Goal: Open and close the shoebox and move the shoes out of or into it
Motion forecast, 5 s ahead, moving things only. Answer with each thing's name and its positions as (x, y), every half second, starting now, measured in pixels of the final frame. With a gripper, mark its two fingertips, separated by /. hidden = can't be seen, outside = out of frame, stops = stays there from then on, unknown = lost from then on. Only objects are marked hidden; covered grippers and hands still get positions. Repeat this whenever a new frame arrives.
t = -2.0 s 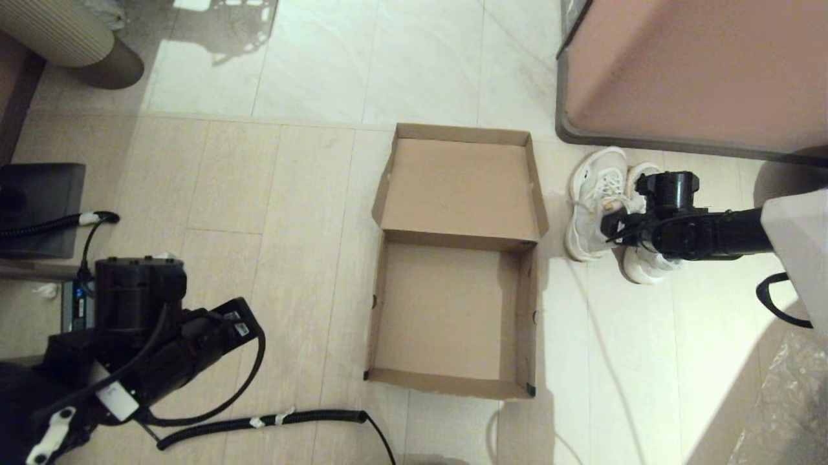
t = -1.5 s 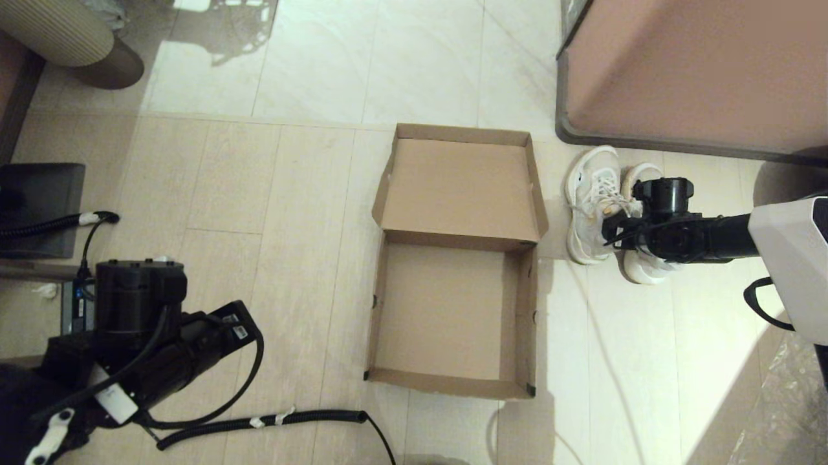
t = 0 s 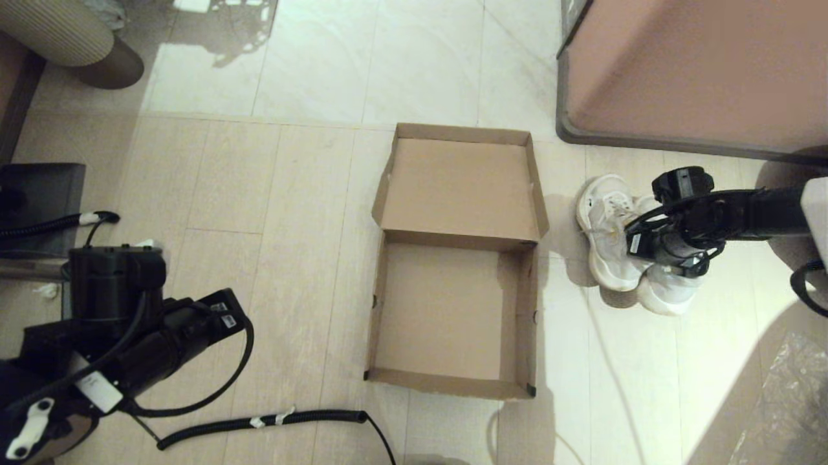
white sneaker: (611, 232) (616, 235) (568, 263) (516, 292) (464, 322) (438, 323) (427, 318) (427, 311) (430, 305) (432, 299) (432, 298)
white sneaker: (661, 256) (680, 264) (635, 294) (585, 324) (536, 355) (500, 346) (484, 334) (481, 324) (481, 316) (481, 308) (481, 307)
robot's left gripper: (223, 312)/(225, 311) (212, 308)/(215, 307) (217, 295)/(220, 294) (215, 293)/(217, 292) (212, 293)/(214, 292) (209, 294)/(211, 294) (204, 301)/(207, 300) (202, 305)/(204, 304) (202, 307)/(204, 306) (201, 307)/(204, 306) (225, 307)/(228, 306)
robot's right gripper: (640, 252)/(653, 255) (651, 257)/(667, 261) (668, 292)/(686, 297) (590, 338)/(608, 344) (500, 354)/(516, 358) (466, 356)/(479, 356) (456, 353)/(468, 353) (455, 341)/(467, 342) (457, 328)/(468, 329) (450, 318)/(482, 321) (457, 314)/(504, 318)

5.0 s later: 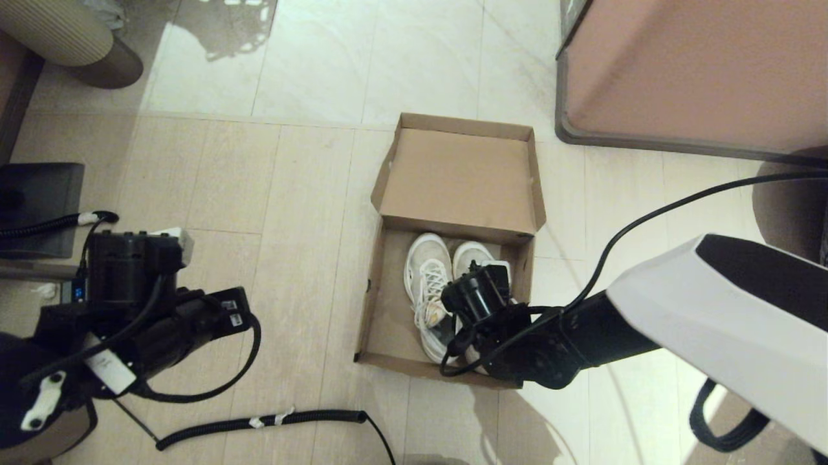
white sneaker: (432, 298) (432, 298) (432, 298) (432, 298) (440, 302) (449, 306) stops
white sneaker: (481, 307) (481, 307) (481, 307) (481, 307) (489, 311) (497, 313) stops
brown cardboard shoebox with hinged lid: (453, 251) (453, 251) (453, 251) (453, 251) (460, 253) (467, 256) stops
robot's left gripper: (225, 307)/(228, 306) (300, 284)/(302, 284) (353, 292)/(355, 292) (377, 294)/(378, 293) (376, 323)/(378, 323) (384, 355)/(386, 355) (395, 361)/(397, 362) (386, 263)/(387, 262) (384, 204)/(385, 204) (383, 209)/(384, 208) (390, 214)/(391, 214)
robot's right gripper: (457, 314)/(504, 318) (534, 314)/(537, 314) (533, 324)/(535, 324) (519, 315)/(521, 316) (522, 326)/(524, 326) (535, 350)/(536, 351) (537, 343)/(539, 343) (555, 269)/(556, 270) (588, 219)/(589, 219) (585, 221)/(585, 222) (573, 206)/(573, 208)

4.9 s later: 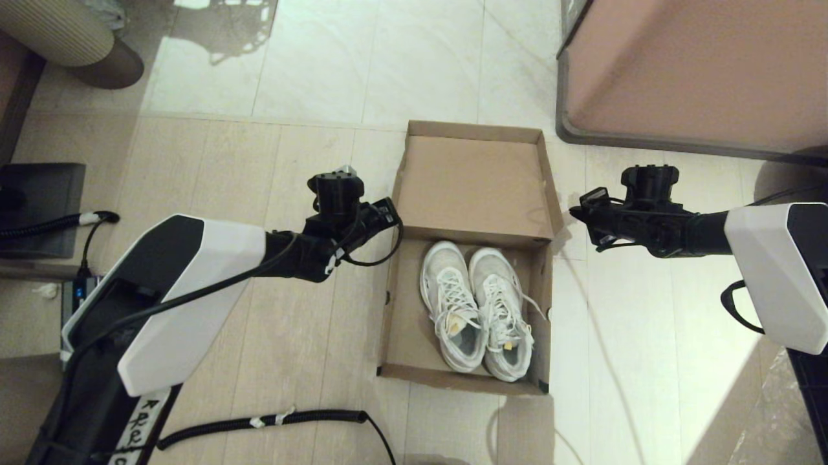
white sneaker: (452, 307) (452, 307) (454, 305) (454, 305) (455, 304) (455, 304) (455, 304) (438, 293) (433, 288) stops
white sneaker: (499, 314) (499, 314) (501, 315) (502, 315) (503, 314) (503, 314) (503, 314) (486, 305) (481, 300) stops
brown cardboard shoebox with hinged lid: (470, 257) (470, 257) (473, 256) (474, 254) (482, 231) (491, 220) (498, 216) (487, 203) (488, 201) (485, 206) (482, 211)
robot's left gripper: (390, 213)/(391, 213) (391, 216)/(392, 216) (397, 218)/(398, 218) (399, 222)/(400, 222) (402, 224)/(403, 223) (402, 224)/(403, 224) (399, 225)/(400, 224) (386, 211)/(387, 211) (387, 208)/(388, 208) (385, 208)/(386, 208) (386, 220)/(387, 219)
robot's right gripper: (574, 208)/(575, 209) (566, 199)/(566, 200) (553, 207)/(552, 208) (547, 210)/(546, 211) (544, 198)/(544, 199) (549, 188)/(548, 190) (559, 170)/(558, 172) (569, 161)/(568, 163) (571, 152)/(570, 154) (569, 147)/(568, 149) (564, 151)/(563, 153)

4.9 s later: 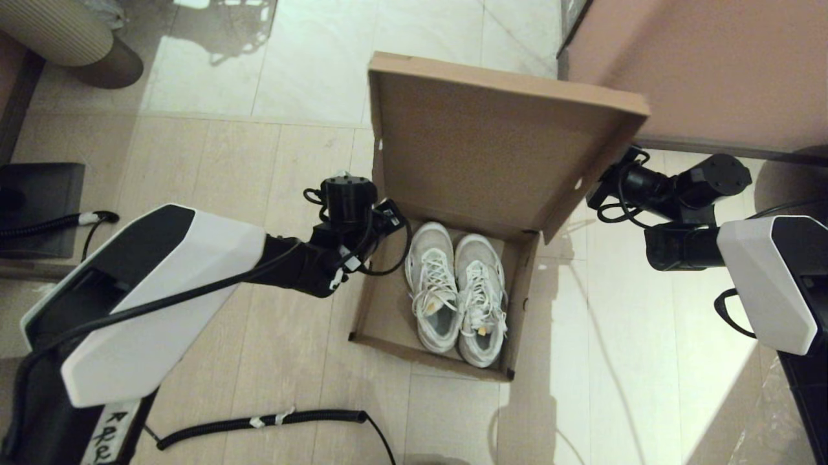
brown cardboard shoebox with hinged lid: (483, 211) (481, 211) (480, 211) (478, 225) (466, 262) (455, 277) (444, 292) (444, 292) (447, 293) (452, 295) (457, 297)
robot's left gripper: (387, 216)/(388, 215) (375, 226)/(377, 225) (332, 190)/(334, 189) (294, 141)/(295, 140) (301, 153)/(302, 152) (309, 170)/(310, 170) (326, 248)/(327, 248) (330, 271)/(331, 271) (334, 286)/(336, 286) (357, 312)/(359, 312) (329, 300)/(330, 300)
robot's right gripper: (565, 151)/(563, 153) (559, 155)/(558, 157) (562, 148)/(560, 150) (568, 157)/(567, 159) (587, 192)/(586, 195) (588, 201)/(587, 203) (577, 198)/(575, 200) (583, 218)/(582, 219) (584, 263)/(585, 264) (579, 301)/(580, 301) (597, 316)/(599, 316)

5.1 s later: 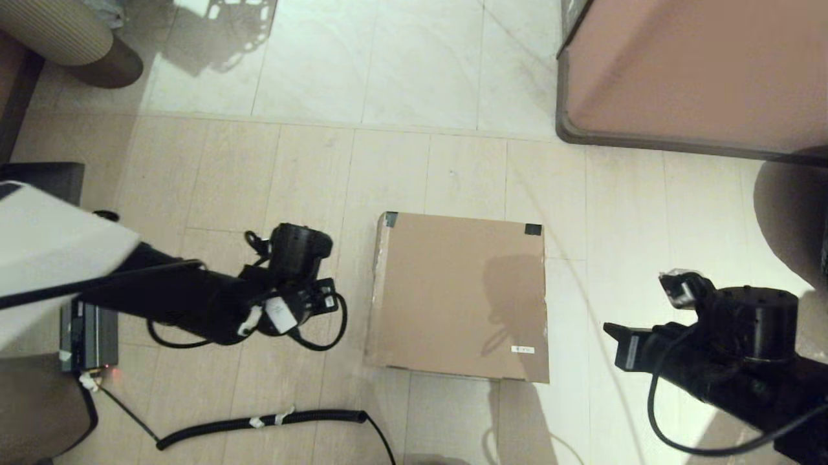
robot's left gripper: (306, 299)/(308, 299) (160, 366)/(162, 365) outside outside outside outside outside outside outside stops
robot's right gripper: (605, 326)/(606, 326) (718, 360)/(721, 360) outside outside outside outside stops

